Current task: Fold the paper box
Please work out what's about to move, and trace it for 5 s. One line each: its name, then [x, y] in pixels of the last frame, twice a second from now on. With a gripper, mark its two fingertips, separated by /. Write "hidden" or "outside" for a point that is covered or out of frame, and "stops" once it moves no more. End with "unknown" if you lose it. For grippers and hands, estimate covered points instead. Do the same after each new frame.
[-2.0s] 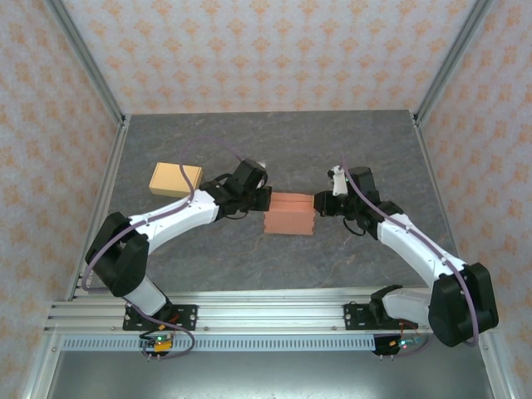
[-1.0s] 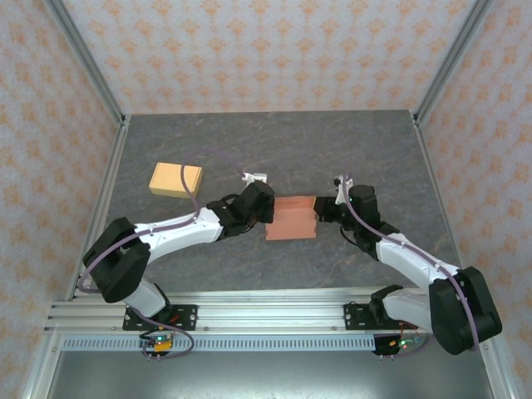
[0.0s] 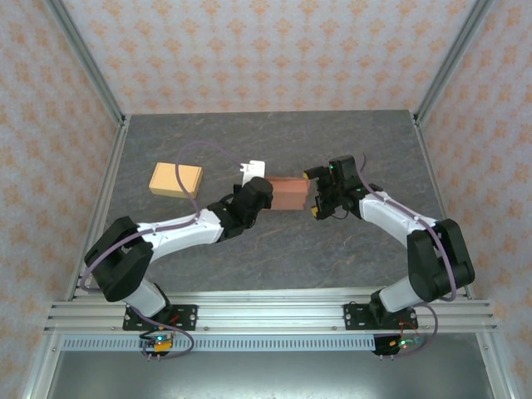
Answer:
pink paper box: [285, 193] [292, 188] [292, 185] [293, 184] [294, 181] stops
robot's left gripper: [259, 180]/[259, 180] [265, 182]/[265, 182] [269, 179]/[273, 180] [260, 172]/[278, 176] [257, 151]/[272, 149] [253, 169]/[266, 162] [268, 176]/[278, 165] [275, 179]/[284, 169] [273, 183]/[283, 175] [273, 182]/[279, 177] [272, 183]/[279, 179]
robot's right gripper: [306, 178]/[312, 206] [307, 176]/[308, 202] [308, 178]/[308, 193] [310, 176]/[309, 190] stops

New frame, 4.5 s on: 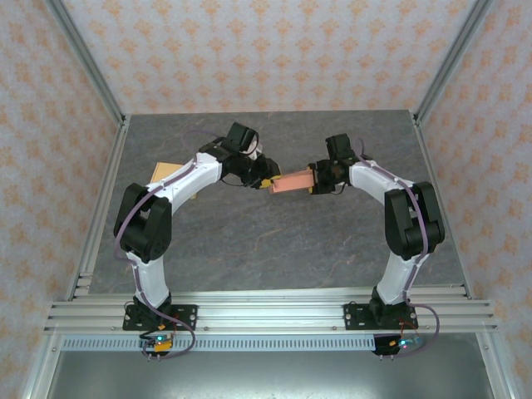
pink paper box: [293, 181] [292, 177] [292, 174] [292, 172] [294, 172] [295, 170] [295, 178] [296, 188] stops
robot's left gripper: [273, 182]/[279, 177] [272, 183]/[279, 179] [268, 188]/[275, 184] [260, 182]/[268, 177] [258, 169]/[268, 163] [256, 170]/[269, 162] [257, 168]/[275, 185] [265, 169]/[275, 192] [278, 187]/[284, 209] [281, 188]/[286, 200] [277, 186]/[281, 197]
robot's right gripper: [309, 175]/[310, 188] [309, 175]/[310, 188] [308, 170]/[309, 184] [308, 166]/[309, 184] [311, 161]/[311, 185] [310, 163]/[310, 181] [309, 169]/[310, 183] [309, 177]/[311, 191] [311, 190]/[313, 201] [318, 178]/[323, 202] [328, 172]/[341, 177]

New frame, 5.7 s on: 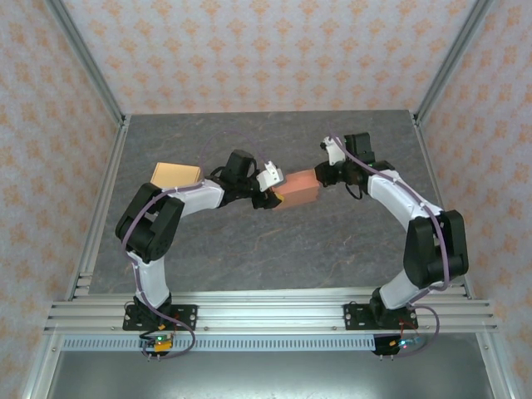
pink paper box: [296, 189] [295, 187] [294, 184] [295, 183] [297, 181] [299, 181] [300, 181] [301, 180] [302, 180] [305, 183] [307, 183]
robot's left gripper: [279, 187]/[283, 199] [277, 181]/[282, 194] [259, 178]/[275, 199] [248, 160]/[262, 165] [267, 168]/[277, 174] [278, 169]/[280, 170] [280, 170]/[280, 170] [281, 165]/[281, 165] [282, 168]/[282, 168] [284, 175]/[284, 175] [283, 175]/[283, 175]
robot's right gripper: [316, 172]/[318, 171] [317, 171]/[317, 171] [322, 171]/[322, 171] [324, 171]/[324, 171] [326, 171]/[326, 171] [329, 171]/[329, 171] [330, 171]/[330, 171] [329, 172]/[329, 172] [330, 171]/[330, 171] [331, 178]/[334, 178] [332, 169]/[349, 182]

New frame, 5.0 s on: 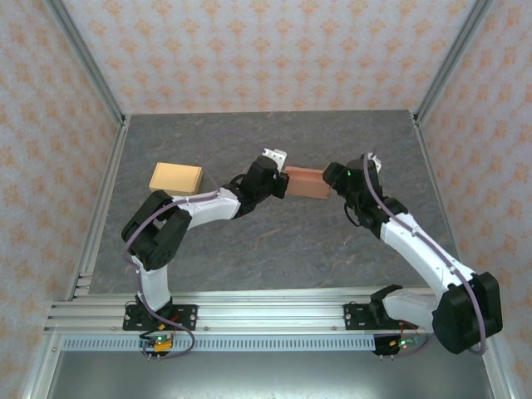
pink paper box: [307, 183] [307, 184] [306, 184] [306, 183] [306, 182] [307, 181] [307, 187] [308, 194] stops
robot's left gripper: [283, 175]/[283, 175] [284, 173]/[284, 173] [280, 176]/[294, 182] [281, 169]/[291, 172] [278, 174]/[288, 177] [279, 172]/[289, 175] [270, 204]/[281, 210] [212, 163]/[243, 170] [155, 203]/[186, 201] [164, 188]/[193, 187] [163, 187]/[192, 185]
robot's right gripper: [332, 170]/[349, 182] [325, 178]/[339, 186] [325, 177]/[341, 184] [325, 176]/[340, 183] [329, 162]/[346, 171] [333, 174]/[349, 184] [357, 149]/[374, 166] [357, 169]/[385, 180] [362, 190]/[391, 197] [357, 186]/[385, 191] [358, 181]/[386, 187]

